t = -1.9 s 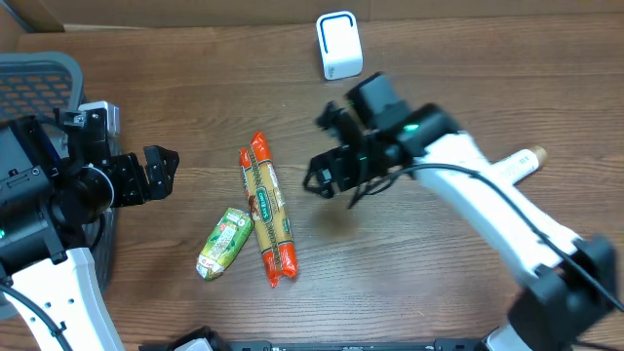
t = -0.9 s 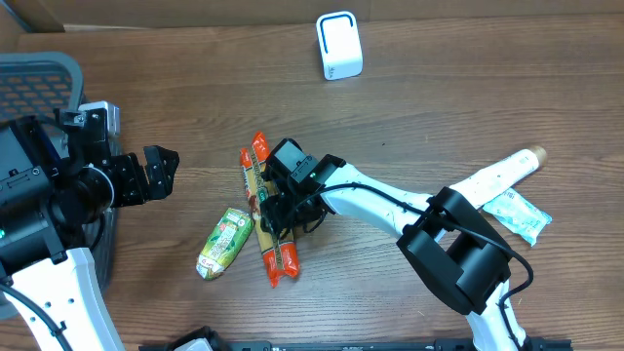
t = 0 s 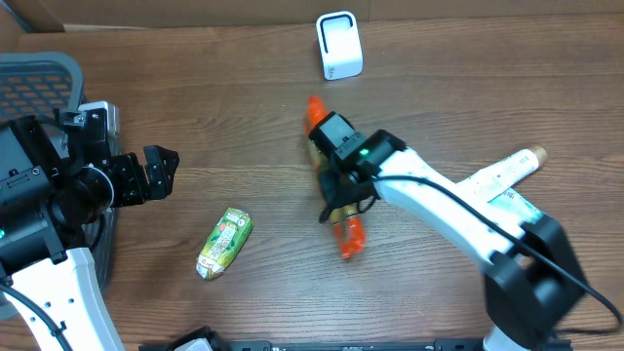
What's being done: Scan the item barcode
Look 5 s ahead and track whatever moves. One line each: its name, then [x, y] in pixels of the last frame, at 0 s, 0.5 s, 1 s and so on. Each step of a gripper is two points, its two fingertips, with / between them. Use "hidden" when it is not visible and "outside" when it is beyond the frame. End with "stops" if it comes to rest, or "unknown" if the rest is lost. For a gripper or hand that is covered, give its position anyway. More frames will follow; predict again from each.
spaghetti pack with orange ends: [334, 178] [341, 187] [348, 196] stops
robot's right gripper: [337, 195]/[343, 193] [384, 199]/[390, 197] [327, 221]/[357, 209] [362, 175]/[397, 171] [352, 202]/[380, 195] stops

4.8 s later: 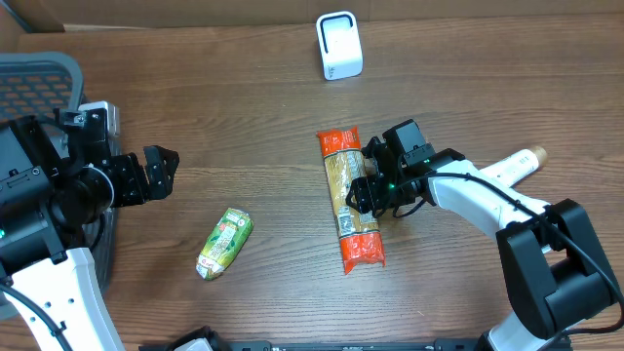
spaghetti pack with orange ends: [351, 200] [342, 201] [338, 196] [355, 165] [372, 135] [379, 141] [392, 116] [376, 51] [352, 20] [345, 12] [328, 21]
robot's right gripper: [349, 203]/[376, 197] [343, 201]/[369, 196] [344, 202]/[345, 202] [343, 199]/[344, 199] [374, 144]/[375, 144] [386, 136]/[387, 136] [397, 162]/[398, 162] [382, 57]/[383, 56] [357, 26]/[357, 26] [346, 15]/[346, 15] [335, 29]/[335, 29]

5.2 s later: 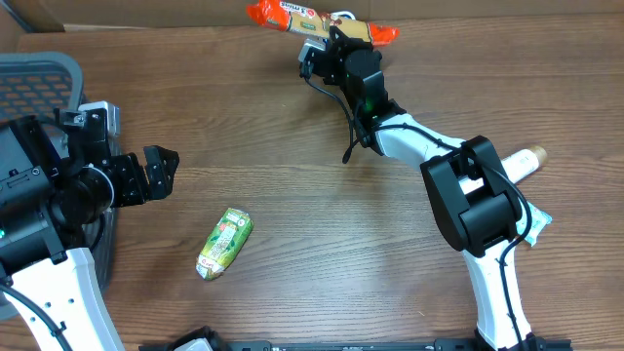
spaghetti pack with orange ends: [322, 24] [405, 51] [474, 97] [494, 155] [499, 153] stops
green snack pouch: [224, 244] [224, 244] [224, 244] [224, 244] [224, 244] [224, 244] [224, 244] [224, 244] [229, 241] [262, 220] [300, 198]
robot's right gripper: [335, 28]/[335, 28] [374, 39]/[374, 38] [471, 92]/[471, 92] [503, 144]/[515, 162] [502, 120]/[524, 146] [401, 136]/[436, 147] [307, 179]/[336, 173] [236, 212]/[264, 195] [224, 229]/[253, 210] [271, 216]/[306, 202] [320, 189]/[357, 182]

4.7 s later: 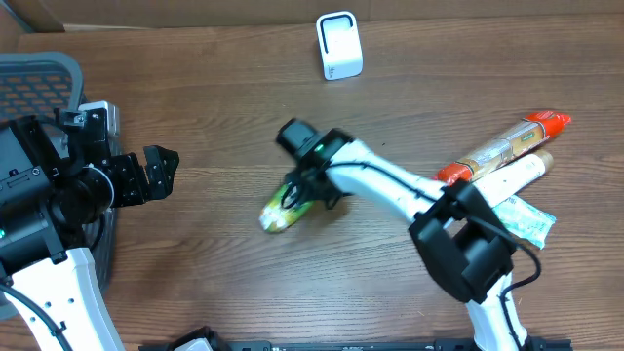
green snack pouch: [290, 202] [306, 195] [306, 195] [306, 195] [306, 195] [306, 195] [306, 195] [328, 199] [387, 209] [365, 209] [365, 209]
robot's right gripper: [300, 199]/[337, 190] [325, 180]/[363, 174] [328, 175]/[367, 170] [330, 178]/[368, 173] [337, 167]/[382, 165] [298, 195]/[332, 204] [301, 200]/[317, 206] [328, 208]/[328, 208] [400, 216]/[405, 214] [307, 251]/[346, 230] [354, 193]/[397, 191]

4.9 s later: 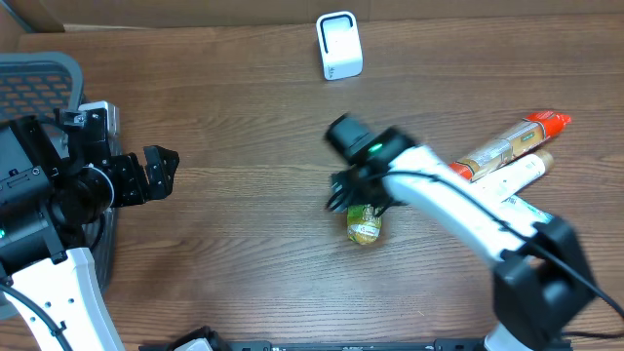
green snack pouch: [365, 209] [365, 209] [381, 202] [394, 197] [363, 207] [344, 214] [344, 214] [343, 214] [347, 182] [352, 141] [355, 90]
robot's right gripper: [344, 202]/[388, 198] [353, 217]/[383, 217] [369, 216]/[369, 216] [400, 198]/[400, 198] [345, 219]/[348, 217] [318, 214]/[363, 199] [340, 220]/[382, 200] [359, 231]/[363, 229] [355, 216]/[355, 216] [374, 164]/[374, 164] [371, 7]/[371, 7]

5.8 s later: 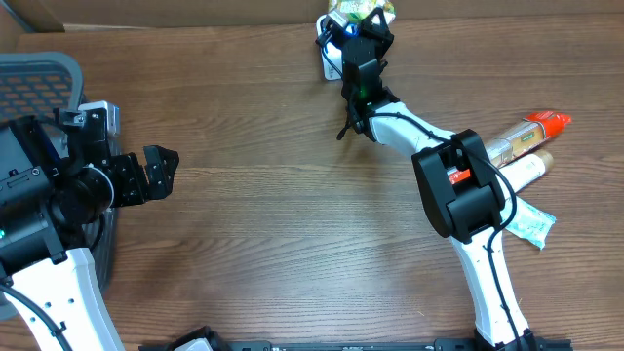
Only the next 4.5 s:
green snack pouch: [361, 8] [351, 13] [342, 18] [410, 29] [515, 105] [521, 160] [511, 170] stops
robot's right gripper: [381, 10]/[381, 10] [378, 10]/[378, 10] [373, 21]/[373, 21] [445, 47]/[445, 47] [519, 148]/[519, 148] [500, 172]/[519, 193] [507, 145]/[544, 179] [516, 150]/[559, 187] [511, 125]/[557, 151] [534, 159]/[574, 179]

